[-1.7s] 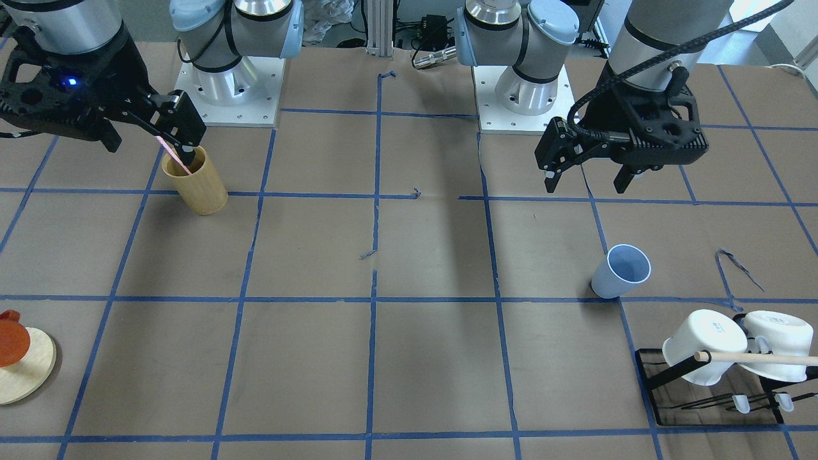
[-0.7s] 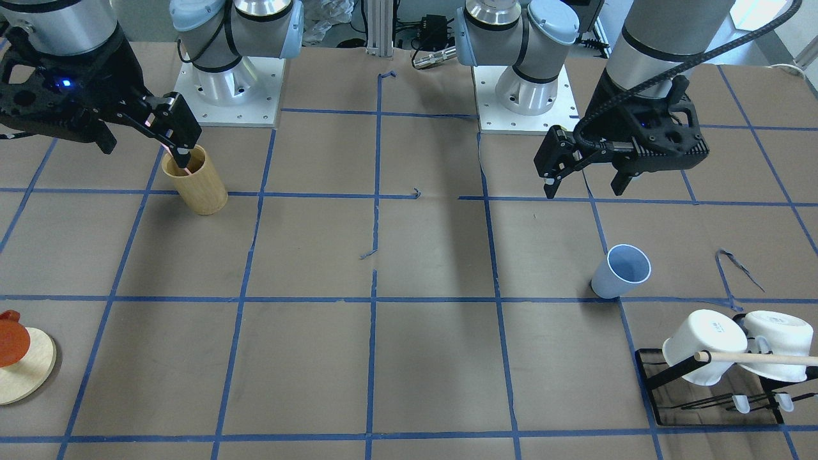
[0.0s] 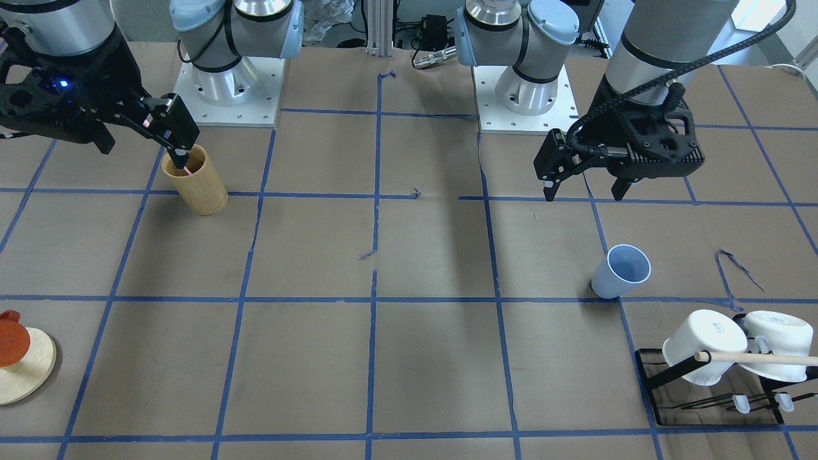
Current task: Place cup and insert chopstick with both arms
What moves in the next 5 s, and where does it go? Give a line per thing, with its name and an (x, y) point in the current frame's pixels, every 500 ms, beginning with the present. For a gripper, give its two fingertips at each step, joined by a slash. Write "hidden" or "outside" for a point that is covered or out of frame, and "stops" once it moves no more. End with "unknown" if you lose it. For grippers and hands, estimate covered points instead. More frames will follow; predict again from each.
light blue cup: (621, 271) (621, 271) (621, 271) (621, 271) (621, 271) (621, 271) (610, 269) (573, 263) (520, 263) (429, 278) (386, 288)
robot's left gripper: (612, 195)/(550, 197) (613, 196)/(551, 200) (615, 197)/(554, 200) (688, 218)/(630, 217) (674, 248)/(626, 247) (663, 261)/(622, 260) (642, 264)/(630, 264) (623, 265)/(621, 265) (538, 251)/(535, 251) (439, 257)/(436, 258) (402, 289)/(400, 289)
robot's right gripper: (182, 165)/(114, 150) (182, 165)/(114, 150) (182, 165)/(115, 150) (170, 141)/(104, 126) (174, 123)/(114, 117) (183, 115)/(129, 116) (178, 109)/(129, 112) (169, 109)/(141, 110) (169, 109)/(145, 110) (170, 111)/(158, 111) (176, 106)/(166, 106)

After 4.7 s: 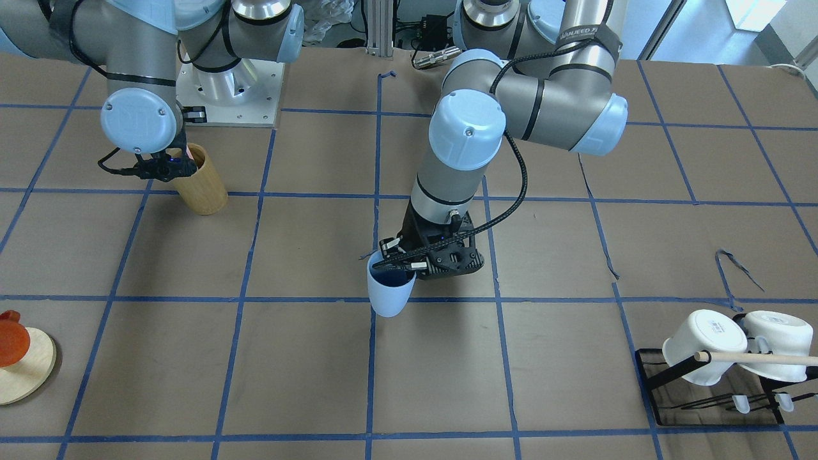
light blue cup: (390, 284) (384, 290) (377, 297) (372, 303) stops
pink chopstick: (183, 157) (184, 157) (185, 156) (185, 156) (184, 157) (183, 157) (182, 153) (179, 140) (176, 126) (201, 137) (266, 179)
robot's left gripper: (414, 273)/(411, 273) (401, 292)/(399, 293) (396, 292)/(394, 292) (394, 291)/(390, 292) (424, 281)/(384, 286) (542, 273)/(481, 269) (612, 248)/(546, 246) (618, 214)/(551, 214) (593, 191)/(531, 190) stops
robot's right gripper: (175, 112)/(164, 112) (174, 98)/(164, 98) (170, 83)/(165, 83) (181, 95)/(146, 96) (186, 104)/(153, 105) (182, 103)/(158, 103) (172, 103)/(167, 103) (172, 101)/(167, 101) (171, 75)/(166, 75) (180, 45)/(174, 45) (260, 103)/(256, 101)

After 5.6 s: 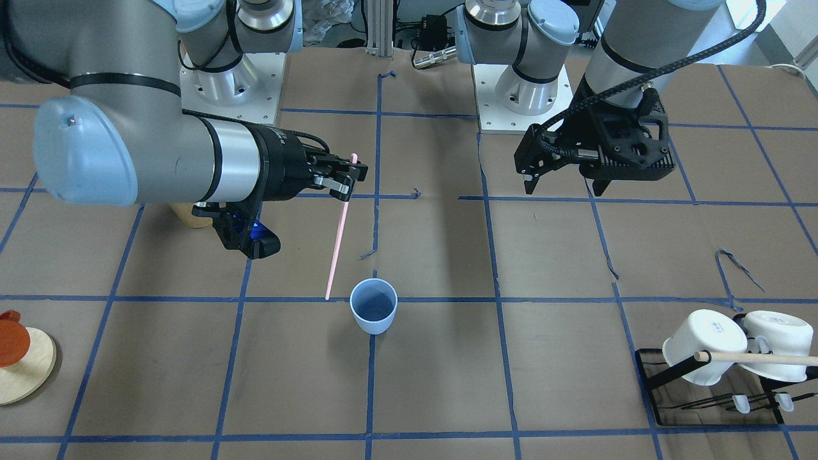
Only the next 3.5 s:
pink chopstick: (340, 227) (360, 240) (380, 253) (387, 264) (385, 273) (374, 275) stops
robot's right gripper: (360, 169)/(356, 167) (400, 200)/(397, 197) (407, 206)/(404, 202) (411, 205)/(408, 201) (413, 218)/(394, 190) (339, 215)/(304, 179) (228, 185)/(172, 163) (205, 171)/(139, 158)

